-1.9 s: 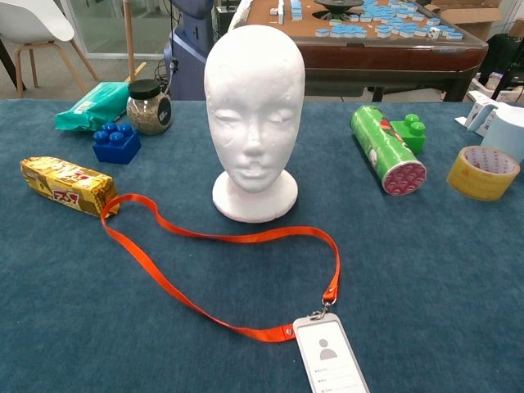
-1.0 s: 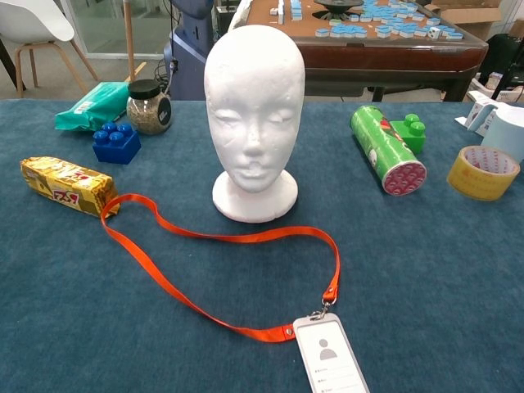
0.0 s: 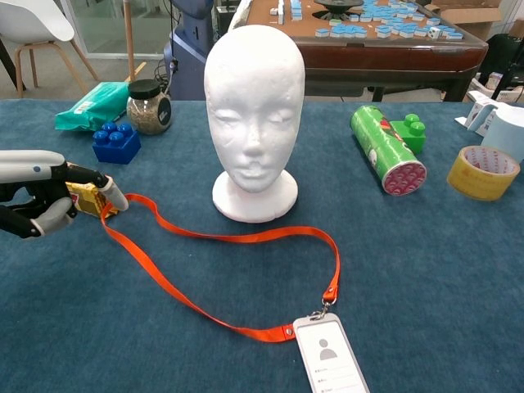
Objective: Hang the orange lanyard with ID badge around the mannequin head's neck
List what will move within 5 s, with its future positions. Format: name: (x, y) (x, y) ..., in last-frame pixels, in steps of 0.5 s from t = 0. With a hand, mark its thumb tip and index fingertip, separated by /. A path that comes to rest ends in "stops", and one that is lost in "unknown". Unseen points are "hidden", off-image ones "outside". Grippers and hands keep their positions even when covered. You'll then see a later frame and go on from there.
orange lanyard with ID badge: (258, 291) (258, 291) (258, 291) (260, 292) (288, 297) (305, 300) stops
left robot hand: (70, 201)/(125, 208) (31, 197)/(95, 202) (6, 197)/(77, 201) (2, 203)/(74, 207) (11, 208)/(81, 212) (49, 200)/(109, 199) (102, 205)/(140, 196) (145, 219)/(162, 204) (162, 227)/(174, 213) (167, 229)/(173, 219) (169, 229)/(168, 224)
right robot hand: outside outside (405, 229)/(359, 244) (377, 237)/(341, 251) (443, 250)/(399, 261) (492, 286)/(421, 231) (508, 282)/(425, 176) (520, 258)/(440, 145) (522, 262)/(449, 148) (522, 264)/(458, 149) (522, 265)/(465, 150)

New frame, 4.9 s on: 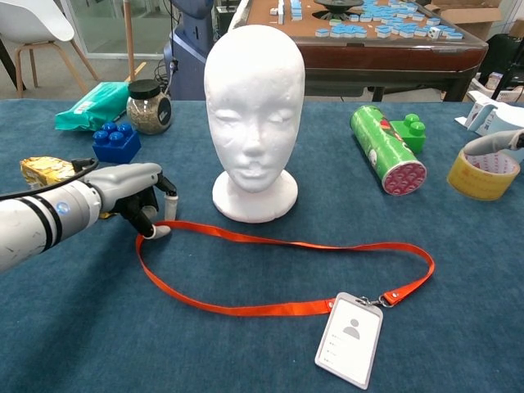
orange lanyard with ID badge: (305, 300) (304, 300) (302, 302) (301, 302) (301, 302) (301, 302) (301, 302) (300, 302) (298, 297) (296, 260) (289, 201)
left robot hand: (169, 229)/(169, 223) (165, 230)/(162, 227) (159, 235)/(156, 232) (159, 235)/(155, 232) (158, 235)/(154, 232) (158, 235)/(154, 232) (157, 236)/(153, 233) (156, 238)/(152, 235) (149, 224)/(145, 220) (125, 128)/(121, 122) (117, 42)/(110, 35)
right robot hand: (522, 264)/(464, 150) (522, 266)/(470, 152) (502, 265)/(443, 177) (426, 260)/(394, 214) (380, 256)/(368, 230) (364, 255)/(361, 235) (355, 253)/(358, 239) (349, 249)/(358, 242) (354, 233)/(363, 230) (389, 156)/(399, 152) (392, 77)/(405, 73)

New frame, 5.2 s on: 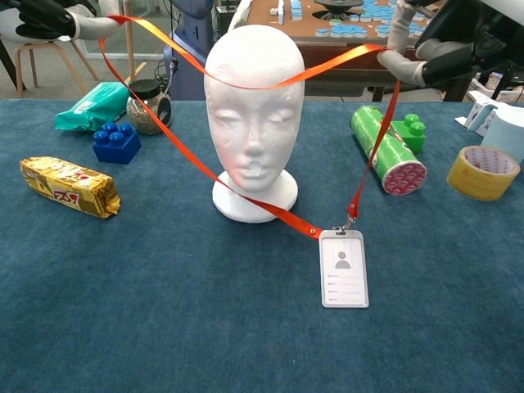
orange lanyard with ID badge: (283, 177) (272, 165) (278, 149) (282, 144) (284, 143) (282, 151) (289, 200) stops
left robot hand: (120, 23)/(112, 16) (122, 13)/(115, 4) (129, 6)/(122, 0) (150, 11)/(142, 2) (162, 17)/(155, 5) (167, 34)/(169, 0) outside outside outside outside outside
right robot hand: (379, 55)/(394, 51) (359, 47)/(373, 43) (373, 32)/(386, 30) (371, 31)/(384, 30) (365, 41)/(380, 29) (350, 67)/(373, 0) (347, 66)/(377, 0) (413, 87)/(458, 0) (519, 147)/(491, 124) (509, 191)/(481, 183) (436, 205)/(408, 206)

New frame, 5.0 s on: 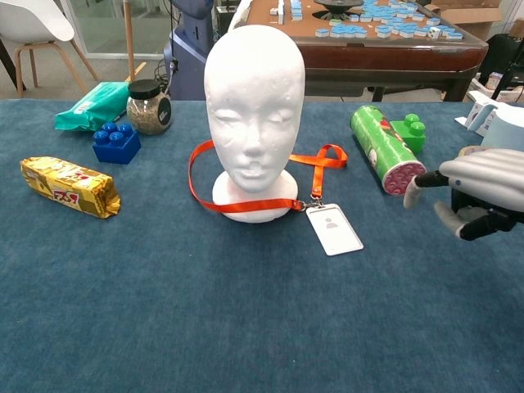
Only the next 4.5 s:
orange lanyard with ID badge: (289, 200) (289, 200) (289, 200) (281, 218) (278, 227) (278, 227) (273, 248) (273, 252) stops
right robot hand: (436, 205)/(408, 206) (373, 198)/(352, 199) (336, 203)/(319, 205) (331, 231)/(309, 233) (332, 253)/(306, 253) (327, 234)/(306, 235) (321, 269)/(296, 269) (334, 256)/(304, 255) (470, 202)/(458, 165) outside

